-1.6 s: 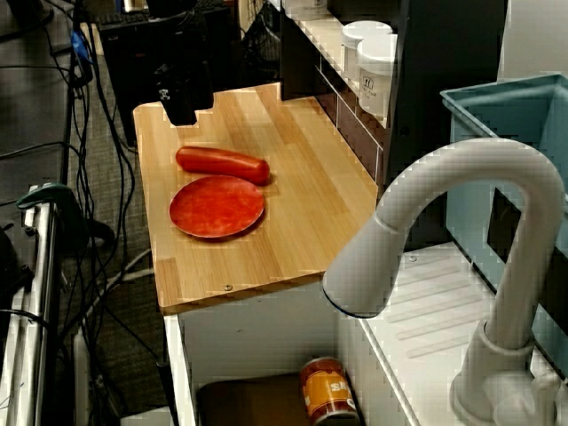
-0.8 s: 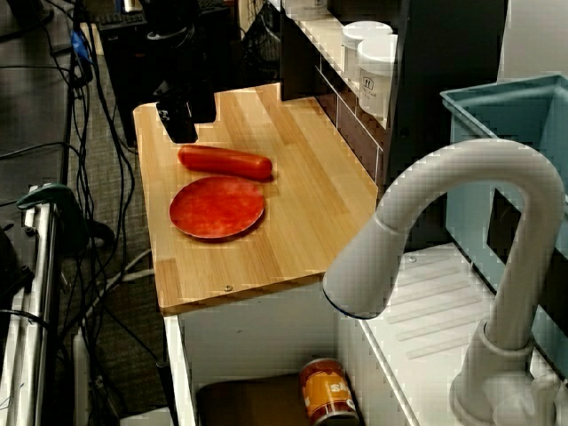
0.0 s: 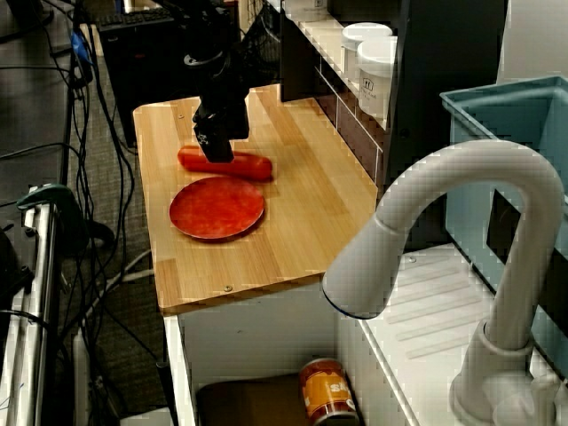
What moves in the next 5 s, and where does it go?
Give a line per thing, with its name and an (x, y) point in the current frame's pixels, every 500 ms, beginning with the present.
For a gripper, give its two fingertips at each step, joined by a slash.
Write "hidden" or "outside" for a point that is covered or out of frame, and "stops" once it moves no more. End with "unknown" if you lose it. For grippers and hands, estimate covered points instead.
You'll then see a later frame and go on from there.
red toy sausage: (225, 162) (225, 162) (225, 162) (226, 157) (218, 132) (211, 120) (203, 141) (204, 177) (217, 191) stops
black robot gripper: (221, 161)/(240, 137) (215, 166)/(233, 142) (209, 170)/(226, 146) (213, 165)/(227, 146) (205, 138)/(220, 122) (194, 129)/(217, 110) (185, 151)/(210, 130) (186, 187)/(209, 165) (200, 203)/(223, 177) (193, 182)/(219, 158) (189, 173)/(218, 150)

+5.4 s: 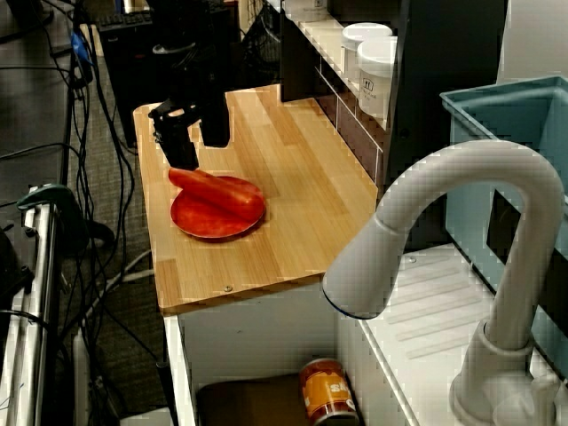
red toy sausage: (217, 192) (217, 190) (220, 185) (220, 185) (219, 148) (218, 102) (205, 93) (203, 113) (203, 126) stops
black robot gripper: (186, 168)/(217, 145) (202, 186)/(229, 162) (198, 203)/(221, 174) (196, 205)/(216, 179) (199, 169)/(214, 145) (203, 124)/(213, 100) (195, 112)/(201, 90) (198, 126)/(204, 104) (199, 122)/(205, 102) (193, 103)/(200, 87) (185, 105)/(193, 90)

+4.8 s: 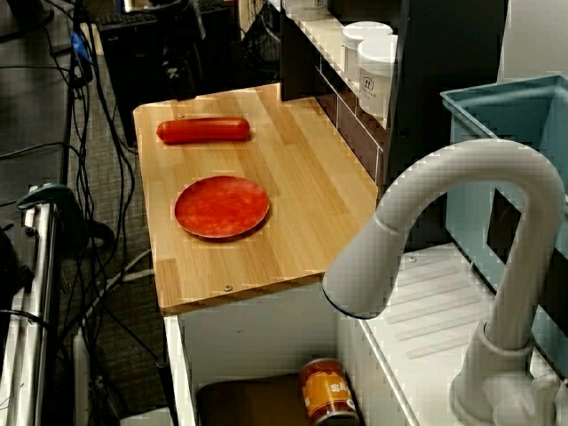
red toy sausage: (203, 130) (203, 130) (204, 140) (203, 151) (198, 169) (198, 172) (198, 174) (198, 174) (198, 174) (198, 173) (198, 145)
red plate: (222, 207) (222, 207) (222, 207) (222, 207) (222, 207) (222, 208) (222, 208) (222, 208) (222, 208) (217, 202) (211, 202)
black robot gripper: (184, 98)/(192, 83) (187, 117)/(194, 102) (197, 128)/(204, 114) (204, 134)/(213, 117) (198, 129)/(210, 114) (193, 146)/(213, 130) (206, 162)/(216, 139) (200, 166)/(207, 143) (194, 171)/(199, 147) (205, 184)/(209, 160) (206, 157)/(210, 135)

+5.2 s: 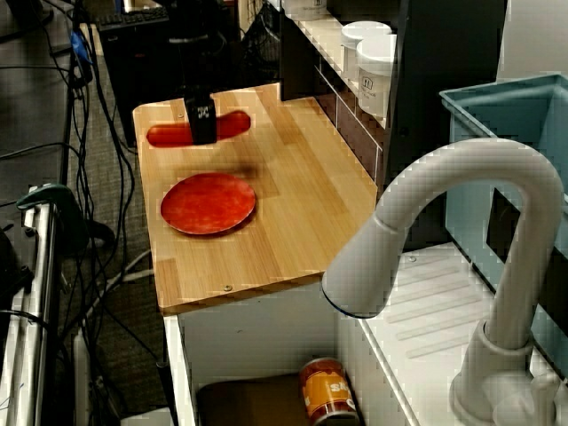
red toy sausage: (199, 131) (208, 107) (205, 115) (199, 161) (201, 195) (199, 195) stops
black robot gripper: (205, 142)/(209, 122) (210, 120)/(217, 99) (201, 130)/(217, 108) (190, 178)/(211, 153) (184, 209)/(207, 183) (190, 178)/(214, 154) (196, 133)/(218, 114) (203, 93)/(219, 80) (188, 105)/(203, 90) (188, 124)/(212, 107) (186, 176)/(219, 153)

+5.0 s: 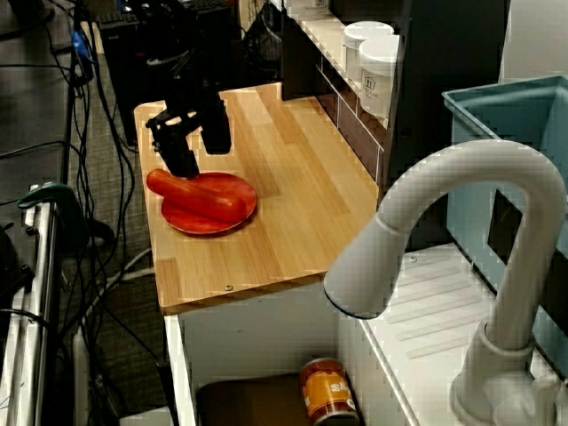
red toy sausage: (196, 197) (195, 198) (196, 200) (192, 196) (204, 162) (243, 149) (279, 151) (292, 172) (297, 175) stops
black robot gripper: (186, 176)/(219, 153) (176, 199)/(209, 172) (179, 216)/(211, 186) (185, 212)/(208, 189) (198, 175)/(221, 155) (232, 164)/(257, 145) (269, 169)/(296, 150) (261, 173)/(297, 151) (248, 160)/(284, 140) (246, 169)/(280, 145) (247, 173)/(280, 147)

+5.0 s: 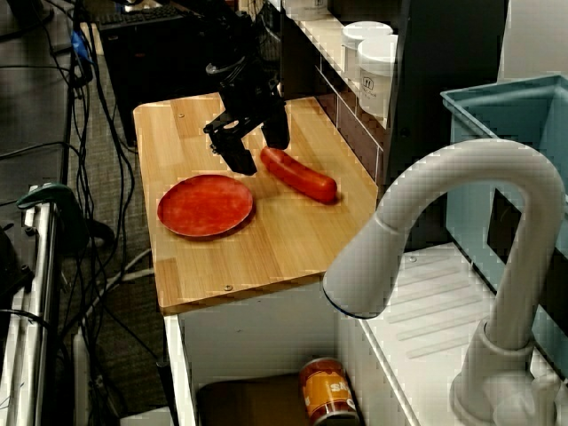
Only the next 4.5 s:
red toy sausage: (297, 176) (297, 176) (297, 176) (285, 176) (262, 158) (240, 136) (217, 111) (203, 106) (194, 115) (186, 122)
black robot gripper: (247, 173)/(280, 147) (263, 167)/(296, 141) (267, 182)/(300, 154) (266, 194)/(296, 167) (247, 173)/(273, 151) (228, 150)/(248, 130) (208, 125)/(222, 105) (198, 118)/(208, 98) (196, 125)/(203, 104) (193, 130)/(199, 109)

